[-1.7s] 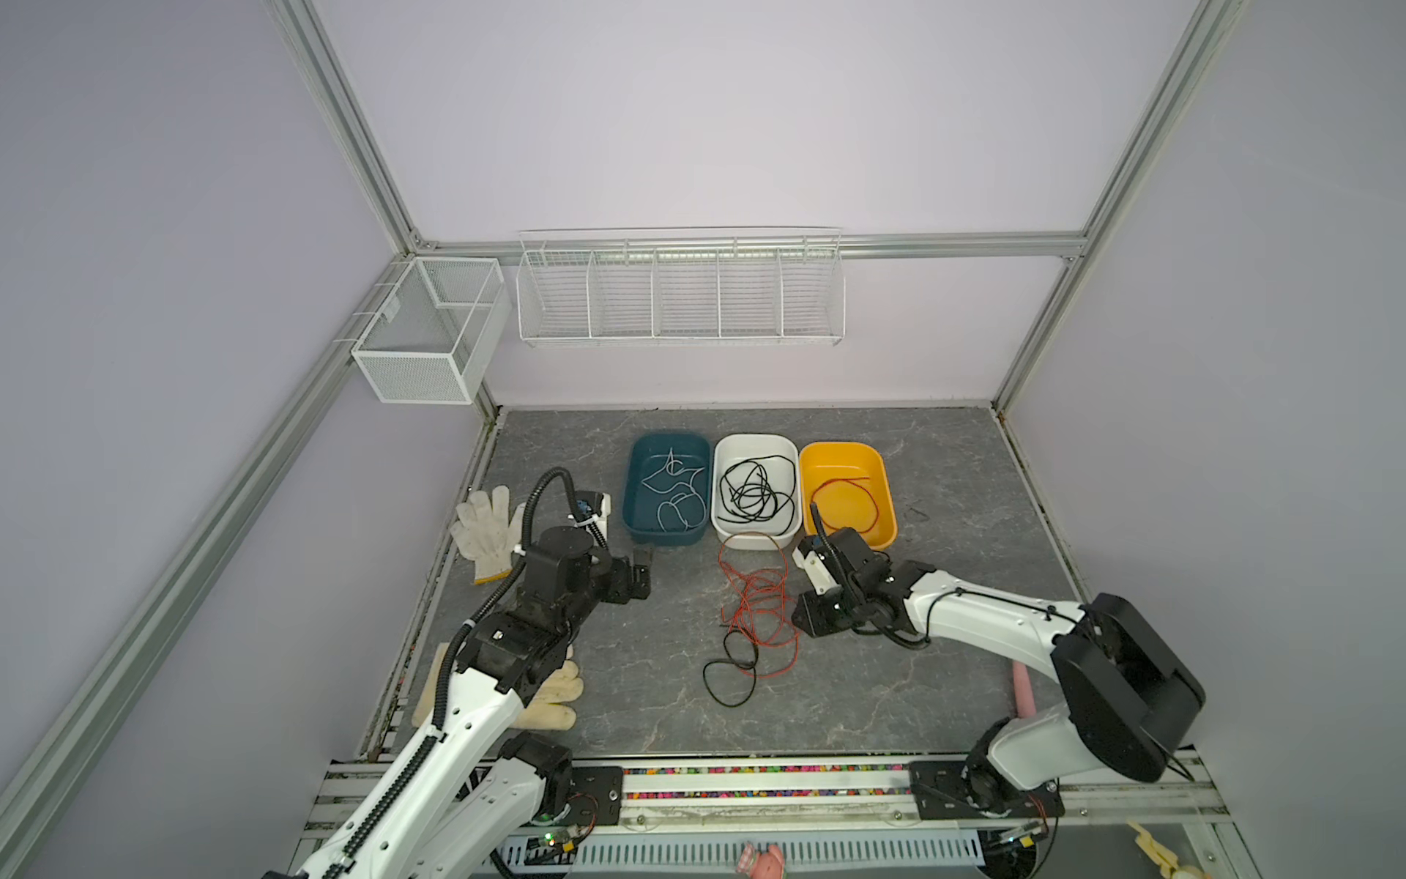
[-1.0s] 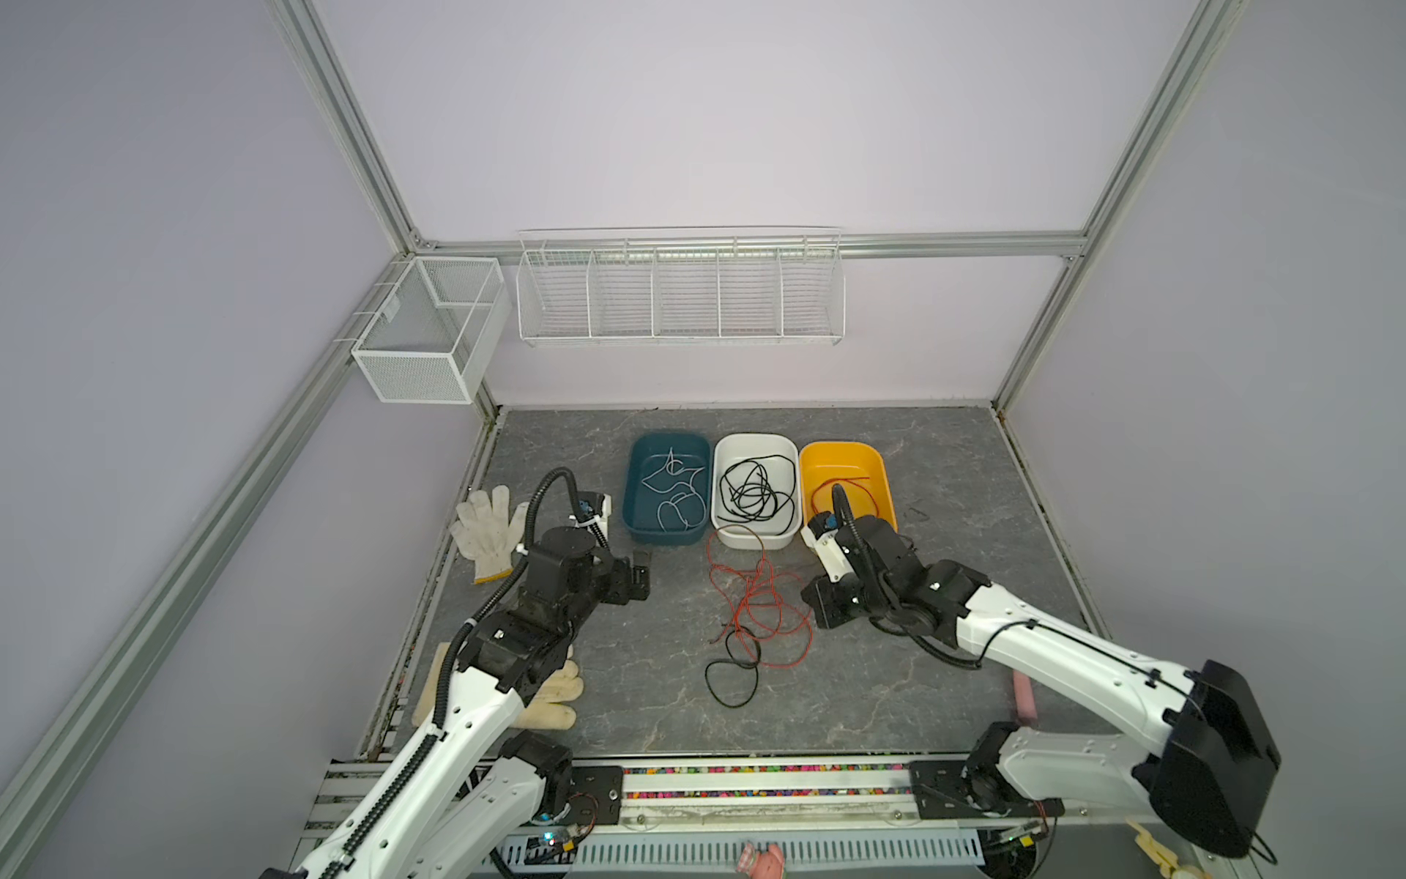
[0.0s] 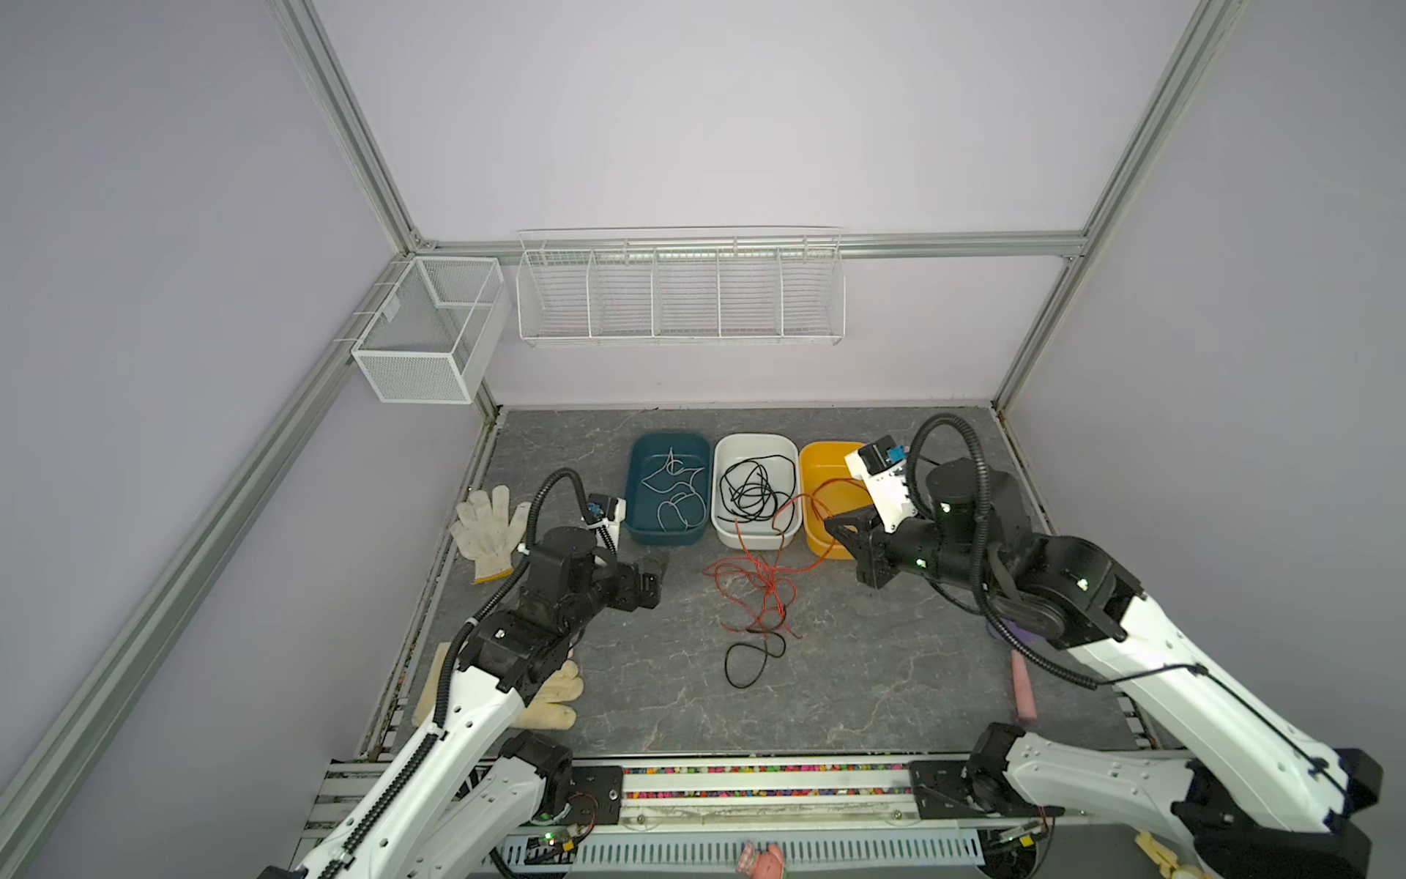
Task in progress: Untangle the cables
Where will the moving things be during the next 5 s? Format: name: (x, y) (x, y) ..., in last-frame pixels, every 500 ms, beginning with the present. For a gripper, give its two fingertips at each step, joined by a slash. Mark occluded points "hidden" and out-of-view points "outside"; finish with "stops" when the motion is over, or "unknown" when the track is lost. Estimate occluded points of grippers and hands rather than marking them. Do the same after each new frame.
red cable: (784, 541) (789, 505) (797, 465) (823, 417) (849, 397) (860, 416) (850, 461) (844, 493) stops
right gripper: (824, 519)/(826, 523) (834, 478)/(836, 483) (846, 442)/(848, 446) (869, 402)/(872, 406) (888, 379)/(892, 384) (892, 386)/(896, 389) (879, 425)/(884, 427) (865, 470)/(867, 474) (853, 491)/(855, 495) (846, 482)/(848, 486) (848, 476)/(851, 490)

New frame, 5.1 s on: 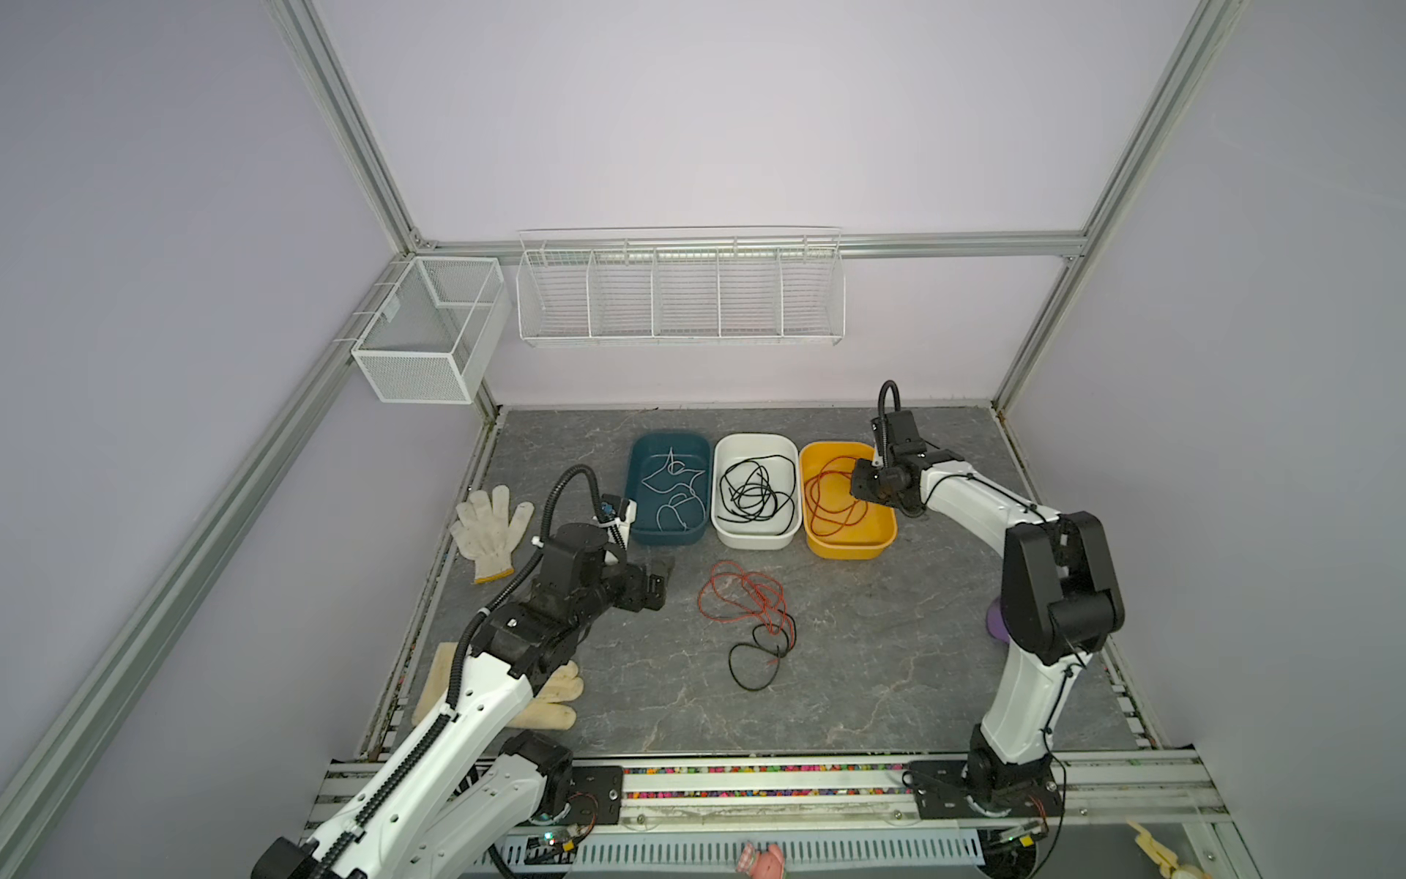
red cable: (760, 611) (760, 611) (760, 611) (760, 611) (760, 609) (760, 595) (767, 551) (805, 508) (857, 473) (851, 487) (845, 501)
left gripper: (655, 556)/(674, 558) (655, 556)/(674, 558) (655, 556)/(674, 558) (657, 559)/(677, 561) (659, 560)/(679, 563) (659, 560)/(679, 563) (662, 562)/(680, 564) (665, 564)/(683, 567) (668, 567)/(685, 571) (675, 574)/(692, 579) (683, 580)/(699, 587)
right gripper: (850, 475)/(852, 492) (863, 468)/(863, 488) (794, 548)/(802, 566) (759, 601)/(771, 617) (758, 614)/(765, 622) (764, 591)/(769, 596) (777, 548)/(781, 553) (818, 498)/(822, 503) (872, 448)/(874, 453) (861, 460)/(863, 464) (850, 472)/(852, 476)

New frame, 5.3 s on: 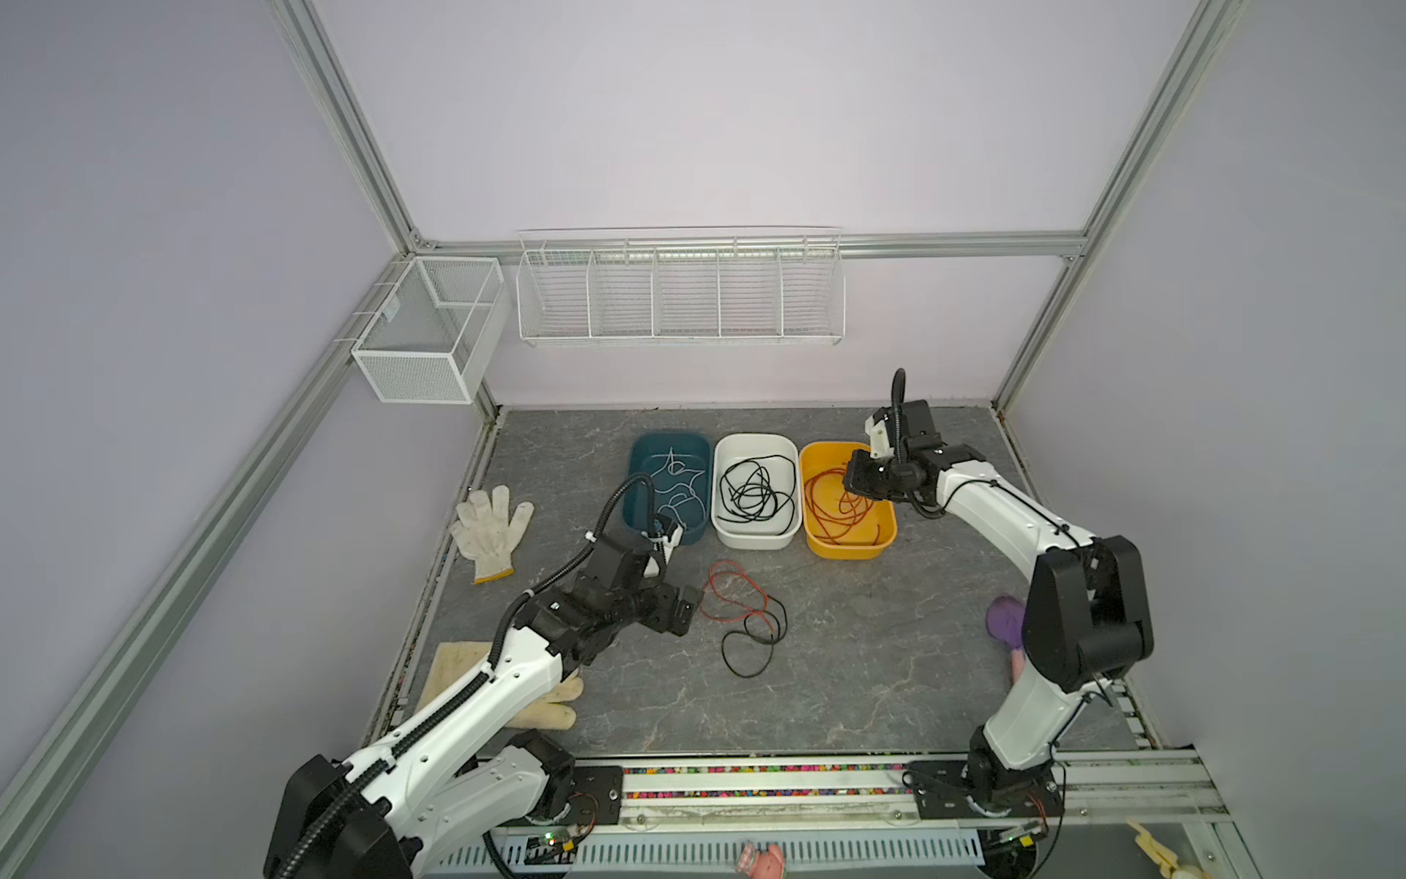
red cable: (734, 591) (734, 591) (734, 591) (734, 591) (734, 591) (735, 590) (738, 578) (743, 549) (781, 532) (819, 516) (841, 505)
left gripper: (688, 585)/(703, 591) (688, 585)/(703, 591) (683, 582)/(699, 589) (705, 617)/(717, 626) (708, 631)/(719, 638) stops
right gripper: (844, 479)/(846, 483) (835, 477)/(837, 492) (773, 554)/(780, 569) (746, 572)/(756, 587) (740, 579)/(750, 591) (747, 581)/(753, 589) (755, 569)/(760, 574) (764, 536)/(769, 541) (803, 523)/(806, 527) (841, 509)/(843, 514) (864, 498)/(866, 506)

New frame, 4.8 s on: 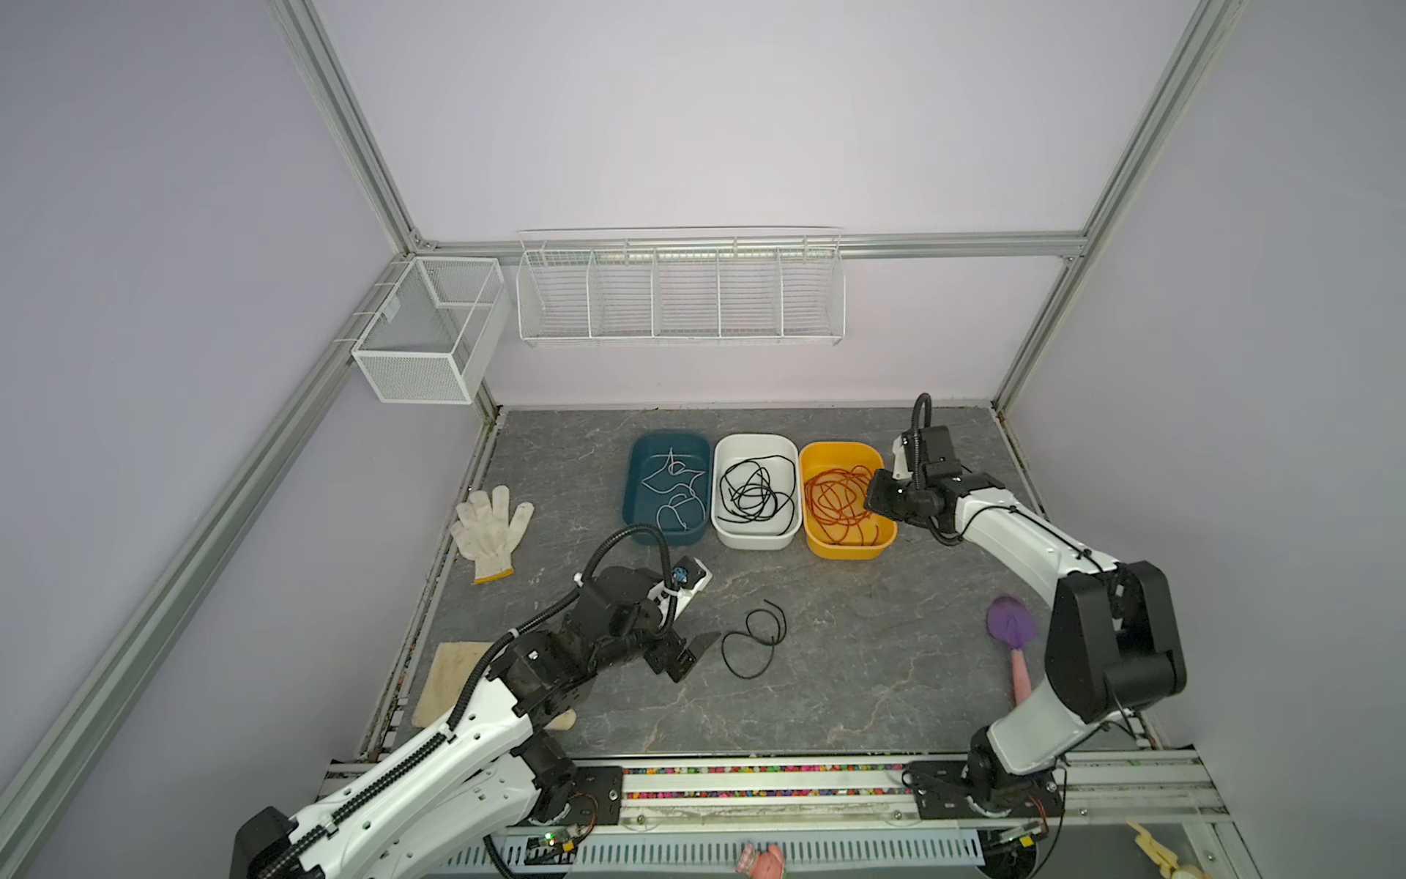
black cable: (753, 637) (753, 637) (753, 637) (753, 637) (753, 637) (753, 636) (753, 632) (754, 595) (757, 513) stops
left gripper: (707, 631)/(718, 635) (707, 631)/(718, 635) (707, 631)/(718, 635) (708, 636)/(718, 639) (710, 655)/(718, 657) (710, 653)/(718, 655) (710, 644)/(718, 646) (709, 619)/(718, 621) (707, 606)/(717, 608) (704, 590)/(717, 592) (703, 578)/(718, 578)
right gripper: (863, 501)/(866, 505) (866, 492)/(866, 508) (795, 556)/(804, 571) (760, 639)/(774, 654) (752, 655)/(766, 668) (756, 654)/(763, 660) (759, 648)/(764, 652) (770, 609)/(774, 614) (772, 513)/(776, 517) (765, 492)/(768, 496) (760, 498)/(763, 505)

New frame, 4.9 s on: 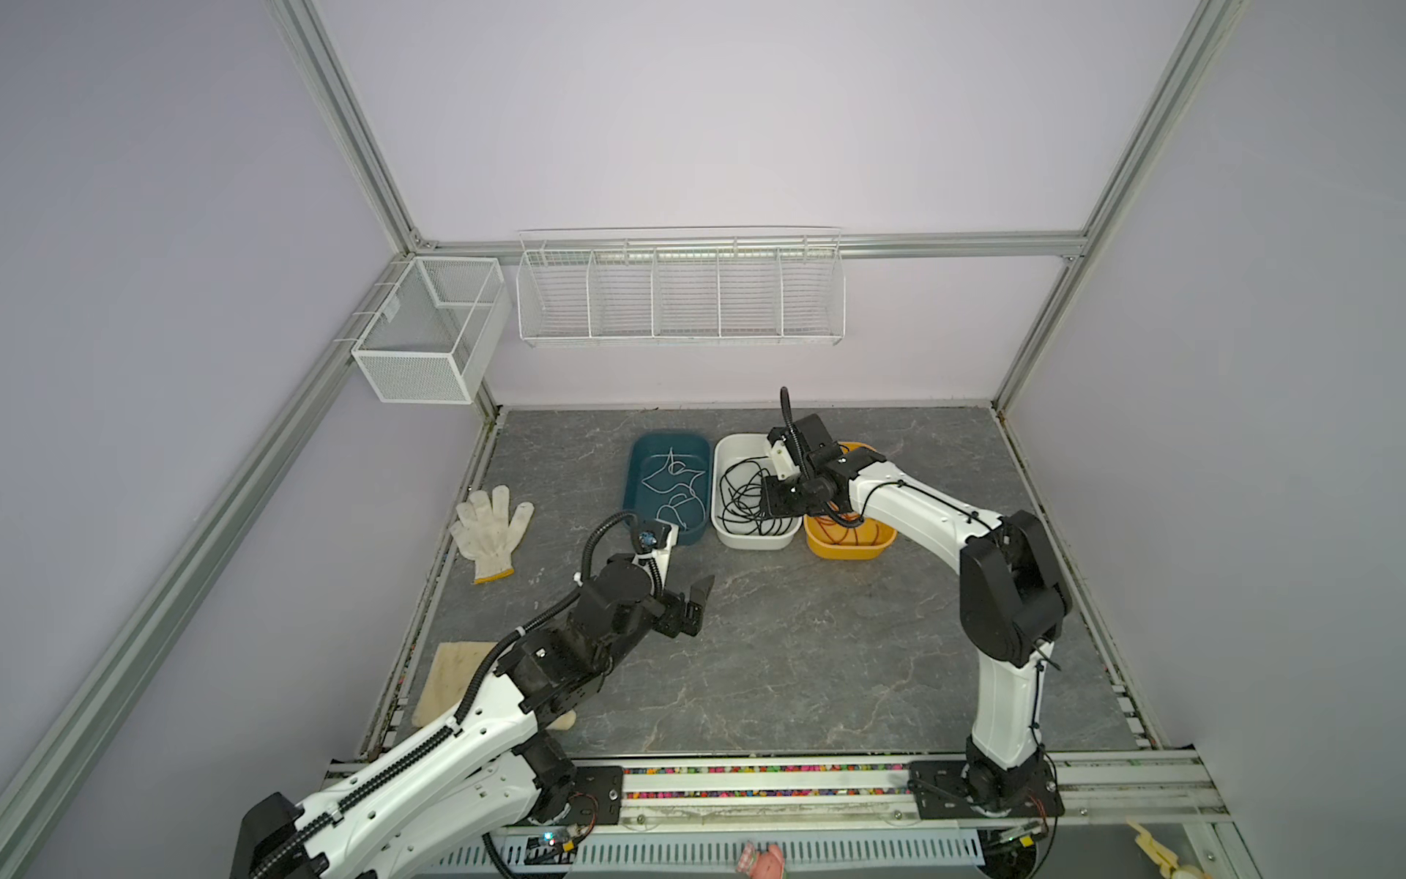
left gripper: (699, 576)/(714, 576) (718, 587)/(734, 587) (739, 569)/(755, 569) (723, 554)/(738, 554) (707, 563)/(722, 562) stops
right gripper: (760, 501)/(762, 505) (760, 483)/(764, 501) (786, 499)/(794, 517) (767, 549)/(776, 565) (765, 540)/(774, 552) (767, 535)/(774, 544) (771, 530)/(775, 534) (771, 519)/(773, 523) (769, 486)/(771, 490) (769, 497)/(771, 505) (796, 467)/(799, 487)

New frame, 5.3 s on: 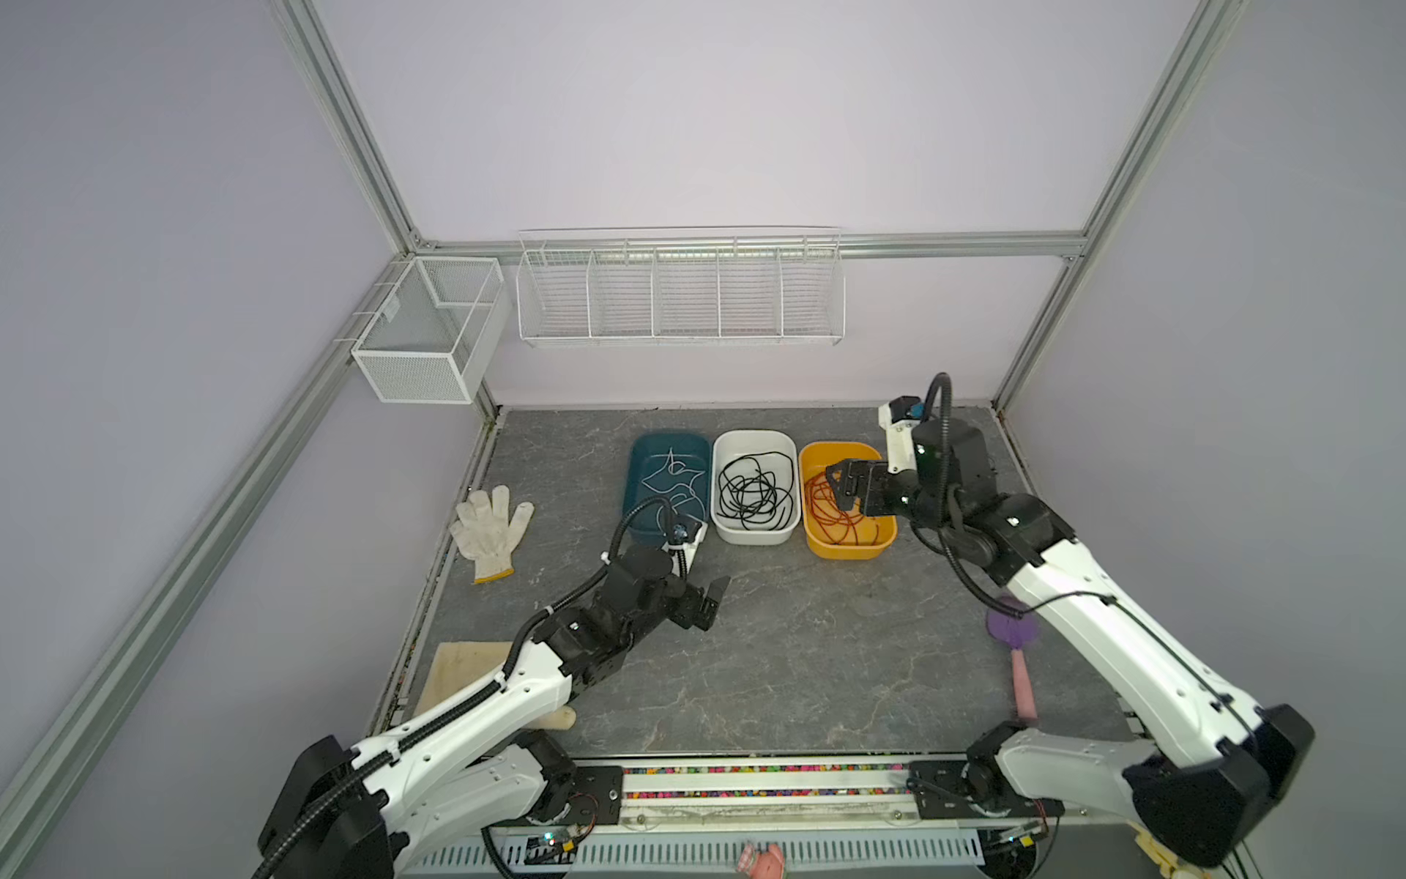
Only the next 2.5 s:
left gripper: (714, 578)/(729, 578) (683, 508)/(701, 510) (616, 511)/(636, 512) (561, 514)/(584, 514) stops
right gripper: (826, 472)/(830, 494) (940, 519)/(953, 521) (934, 522)/(949, 523) (928, 525)/(944, 525) stops

